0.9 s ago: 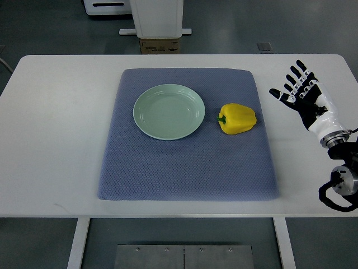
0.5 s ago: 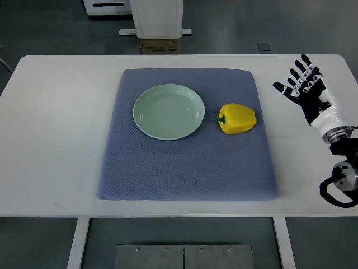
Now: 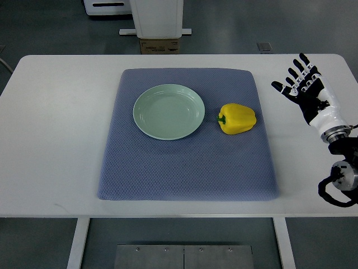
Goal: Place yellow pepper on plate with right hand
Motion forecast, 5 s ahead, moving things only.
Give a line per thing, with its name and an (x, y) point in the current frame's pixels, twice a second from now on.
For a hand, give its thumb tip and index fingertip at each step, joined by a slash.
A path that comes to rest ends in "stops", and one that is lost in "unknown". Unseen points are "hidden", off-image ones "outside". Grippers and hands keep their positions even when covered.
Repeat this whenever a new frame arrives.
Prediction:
yellow bell pepper: (237, 118) (237, 118) (237, 118) (237, 118) (237, 118) (237, 118) (237, 118) (237, 118) (236, 117) (238, 110) (242, 97)
right robot hand: (272, 83)/(301, 54) (272, 83)/(300, 54) (272, 85)/(299, 56) (267, 89)/(289, 53) (247, 114)/(249, 63) (231, 131)/(219, 81) (232, 135)/(214, 89) (235, 135)/(215, 91) (235, 132)/(217, 99) (235, 124)/(222, 95) (238, 112)/(228, 81)

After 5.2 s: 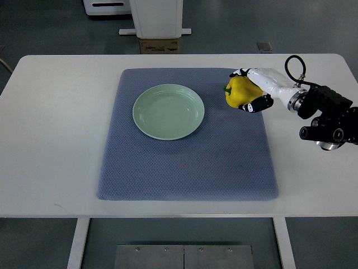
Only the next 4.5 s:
yellow bell pepper: (244, 92) (214, 72) (179, 87) (176, 87) (173, 88) (170, 89) (173, 95) (175, 101) stops
right robot hand: (239, 107)/(230, 76) (210, 88)/(197, 55) (177, 103)/(162, 70) (173, 103)/(160, 69) (168, 104)/(159, 69) (165, 104)/(158, 68) (165, 107)/(158, 63) (165, 109)/(159, 58) (170, 104)/(174, 50) (204, 92)/(224, 43)

